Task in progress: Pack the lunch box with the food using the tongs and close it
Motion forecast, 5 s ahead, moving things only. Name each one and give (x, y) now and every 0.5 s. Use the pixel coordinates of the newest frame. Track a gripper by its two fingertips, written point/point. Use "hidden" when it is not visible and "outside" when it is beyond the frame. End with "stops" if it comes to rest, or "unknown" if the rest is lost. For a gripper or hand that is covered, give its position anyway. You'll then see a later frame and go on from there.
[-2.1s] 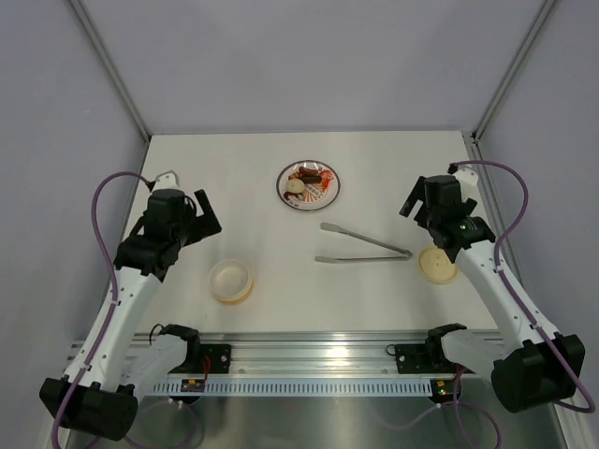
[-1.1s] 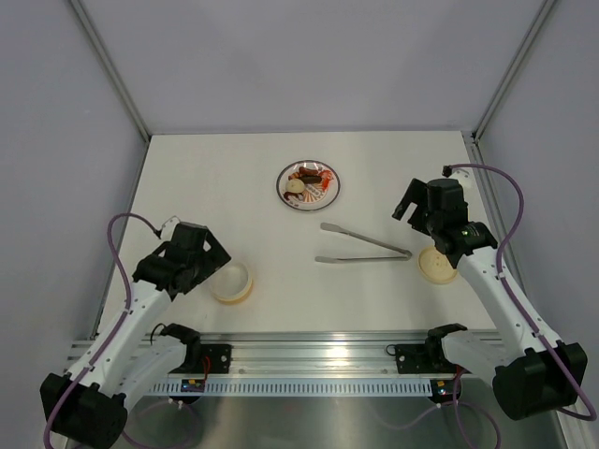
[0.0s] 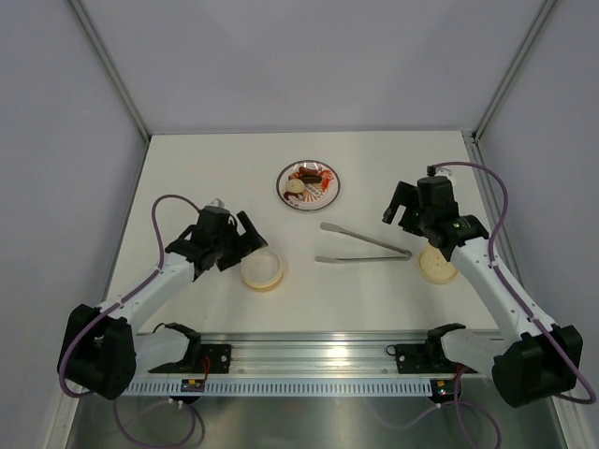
metal tongs: (363, 248) (363, 248) (363, 248) (361, 249) (359, 250) (362, 253) (362, 252) (360, 251) (356, 238) (351, 228) (345, 223)
left gripper: (241, 213)/(210, 219) (235, 208)/(203, 214) (232, 210)/(200, 216) (231, 210)/(199, 216) (231, 207)/(199, 213) (231, 204)/(198, 210) (231, 204)/(198, 210) (231, 204)/(198, 210) (232, 200)/(200, 205) stops
right gripper: (386, 222)/(415, 234) (362, 240)/(390, 237) (361, 245)/(382, 238) (369, 247)/(379, 242) (367, 253)/(380, 251) (356, 257)/(381, 262) (345, 260)/(374, 267) (350, 261)/(371, 267) (348, 247)/(366, 248) (345, 236)/(361, 235) (340, 231)/(356, 230)

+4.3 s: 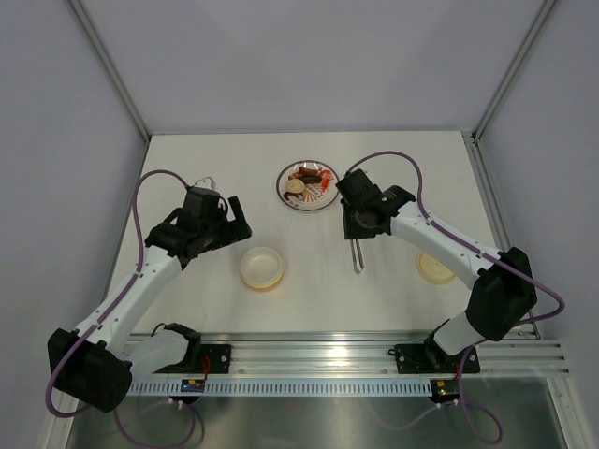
metal tongs: (353, 230) (347, 225) (342, 220) (336, 215) (330, 211) (324, 206) (319, 201) (313, 196) stops
right gripper: (347, 238)/(363, 237) (342, 233)/(358, 232) (337, 228)/(353, 227) (332, 223)/(347, 222) (327, 219)/(342, 217) (322, 214)/(337, 212) (317, 209)/(331, 207) (312, 204)/(326, 202) (310, 202)/(324, 200) stops

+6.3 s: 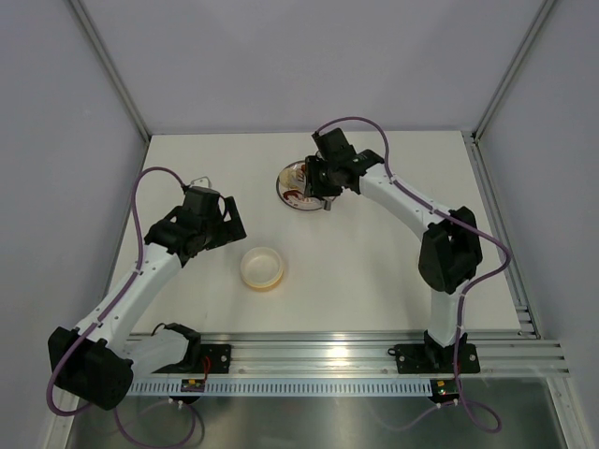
round yellow lunch box: (262, 268) (262, 268) (262, 268) (262, 268) (262, 268) (262, 268) (262, 268) (263, 268) (277, 250) (289, 236) (289, 236)
metal tongs: (310, 190) (314, 196) (317, 204) (315, 208) (320, 208) (326, 207) (328, 207) (329, 207) (330, 208) (329, 214) (327, 232)
curved dark red octopus tentacle: (293, 195) (293, 195) (293, 194) (293, 191) (294, 189) (300, 182) (301, 179) (302, 179) (304, 180) (300, 186) (294, 205)
left gripper: (229, 197)/(197, 200) (229, 198)/(197, 201) (229, 198)/(197, 201) (229, 198)/(197, 201) (231, 206)/(199, 209) (236, 252)/(215, 242) (243, 282)/(232, 275) (251, 295)/(248, 297) (266, 266)/(264, 270) (274, 242)/(271, 247) (258, 234)/(256, 240)
right gripper: (308, 197)/(322, 195) (312, 207)/(326, 203) (314, 215)/(327, 210) (315, 216)/(326, 210) (319, 217)/(329, 211) (326, 215)/(336, 211) (328, 214)/(339, 210) (329, 215)/(339, 211) (330, 216)/(340, 212) (329, 222)/(340, 218) (328, 241)/(338, 237)

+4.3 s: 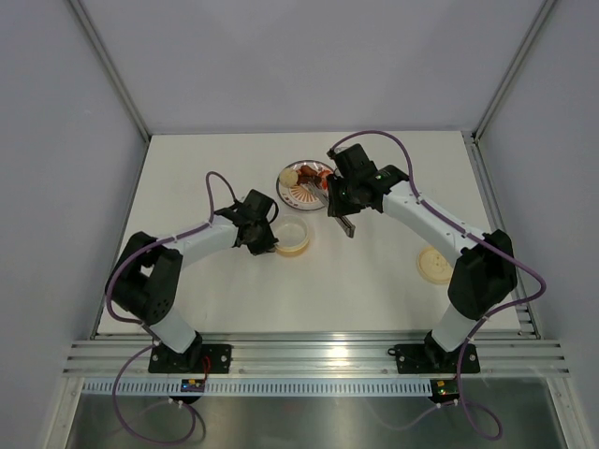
round yellow lunch box: (289, 236) (289, 236) (288, 236) (278, 240) stops
metal tongs: (330, 209) (327, 225) (328, 245) (319, 249) (313, 248) (306, 249) (310, 252) (309, 247) (309, 218) (338, 182) (337, 188)
curved dark red octopus tentacle: (304, 181) (293, 197) (296, 221) (286, 226) (277, 225) (270, 228) (275, 236) (277, 243) stops
left gripper: (277, 245)/(274, 250) (268, 235)/(265, 240) (240, 232)/(238, 239) stops
right gripper: (330, 216)/(341, 212) (328, 234)/(338, 230) (328, 255)/(339, 250) (320, 259)/(330, 254) (314, 258)/(324, 253) (307, 261)/(319, 255) (308, 263)/(320, 257) (307, 259)/(321, 253) (312, 231)/(322, 226) (337, 195)/(348, 192) (334, 200)/(348, 196)

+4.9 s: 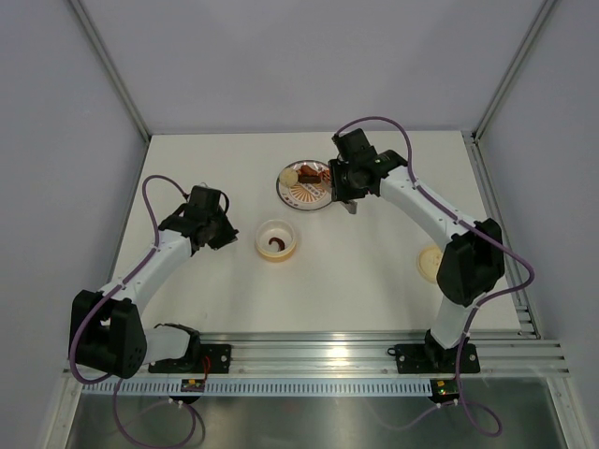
metal tongs: (338, 188) (333, 186) (328, 185) (325, 183) (322, 182) (323, 179) (324, 180) (327, 185) (331, 187) (333, 187) (336, 187)
left gripper: (238, 232)/(236, 239) (238, 232)/(236, 240) (238, 232)/(236, 240) (238, 232)/(236, 240) (238, 232)/(236, 240) (239, 233)/(237, 241) (239, 233)/(237, 241) (239, 233)/(237, 241) (242, 238)/(240, 246) (252, 256)/(251, 262) (262, 253)/(261, 258)
right gripper: (334, 200)/(348, 196) (330, 197)/(345, 194) (325, 194)/(340, 191) (322, 194)/(337, 190) (319, 190)/(334, 187) (321, 187)/(334, 184) (323, 188)/(334, 184) (326, 193)/(336, 189) (330, 195)/(340, 192) (332, 195)/(343, 192) (335, 195)/(345, 192)

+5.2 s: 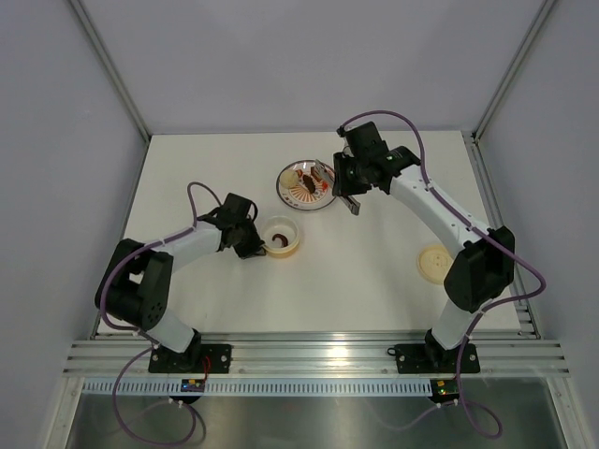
round yellow lunch box: (280, 237) (288, 229) stops
metal tongs: (337, 187) (325, 196) (317, 222) (315, 232) (316, 236) (317, 238) (318, 238) (329, 226) (370, 202) (384, 212) (391, 213)
curved dark red octopus tentacle: (281, 239) (288, 232) (291, 230) (291, 230) (291, 230) (291, 230) (291, 230) hidden hidden hidden hidden
reddish-brown meat piece: (316, 174) (301, 180) (290, 205) (288, 209) (286, 220) (286, 224) stops
left gripper: (265, 248)/(264, 254) (270, 237)/(270, 243) (271, 231)/(270, 238) (268, 228)/(267, 236) (267, 230)/(266, 237) (266, 232)/(265, 239) (265, 233)/(264, 240) (264, 232)/(263, 239) (259, 226)/(258, 233) (256, 227)/(255, 234) (254, 227)/(253, 234)
right gripper: (336, 195)/(346, 193) (325, 206)/(336, 202) (316, 232)/(328, 227) (315, 242)/(327, 237) (316, 245)/(327, 241) (315, 248)/(327, 243) (314, 248)/(328, 243) (326, 238)/(339, 233) (363, 220)/(378, 221) (366, 217)/(394, 220) (377, 204)/(409, 215)

